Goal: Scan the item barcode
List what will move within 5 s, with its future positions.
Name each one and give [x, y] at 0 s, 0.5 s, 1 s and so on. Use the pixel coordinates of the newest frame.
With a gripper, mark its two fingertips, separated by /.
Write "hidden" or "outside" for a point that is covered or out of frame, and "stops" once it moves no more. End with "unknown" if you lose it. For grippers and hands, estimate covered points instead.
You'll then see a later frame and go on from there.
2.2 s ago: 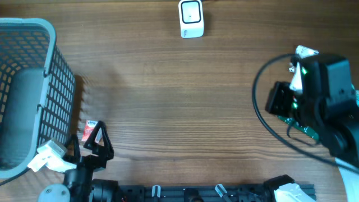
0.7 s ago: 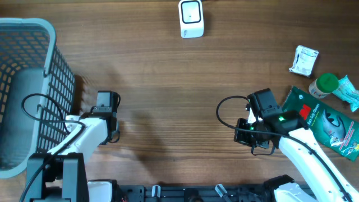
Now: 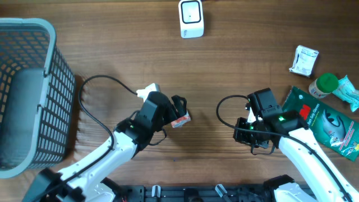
small red and white packet: [178, 117] [178, 117] [178, 117] [174, 116] [165, 122] [157, 152] [158, 145] [171, 128] [192, 64] [206, 14] [197, 11]
robot's left gripper: [163, 111]/[184, 101] [27, 86]/[28, 57] outside outside outside outside outside [39, 126]/[81, 122] [89, 116]/[119, 110] [93, 126]/[122, 120] [95, 137]/[124, 132]
robot's right gripper: [234, 136]/[240, 138] [211, 118]/[232, 127] [181, 128]/[204, 125] [176, 120]/[189, 121] [174, 118]/[174, 119] [164, 150]/[164, 149] [164, 142]/[164, 141] [180, 134]/[180, 133] [207, 62]/[208, 62] [204, 15]/[204, 14] [194, 10]/[194, 9]

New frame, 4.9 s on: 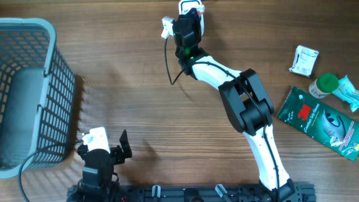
small red and white packet: [197, 11] hidden hidden hidden [347, 68] stops
robot's left gripper: [95, 137]/[124, 132] [95, 137]/[124, 132] [95, 138]/[124, 133] [95, 137]/[124, 132] [95, 138]/[124, 133] [95, 138]/[124, 133] [95, 138]/[124, 133] [95, 138]/[124, 133] [95, 138]/[124, 133] [95, 138]/[124, 133] [92, 113]/[122, 109]
robot's right gripper: [194, 10]/[194, 9] outside [342, 58]/[347, 60] [318, 12]/[352, 23] [293, 134]/[333, 140] [284, 147]/[326, 138] [261, 104]/[291, 98] [254, 105]/[280, 102] [255, 105]/[281, 102] [255, 105]/[286, 101] [256, 105]/[286, 101]

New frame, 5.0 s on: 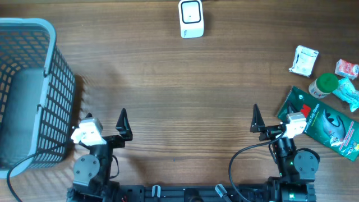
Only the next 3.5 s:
robot's left gripper: [92, 113]/[122, 109] [99, 107]/[128, 107] [97, 107]/[128, 107] [85, 109]/[116, 105] stops

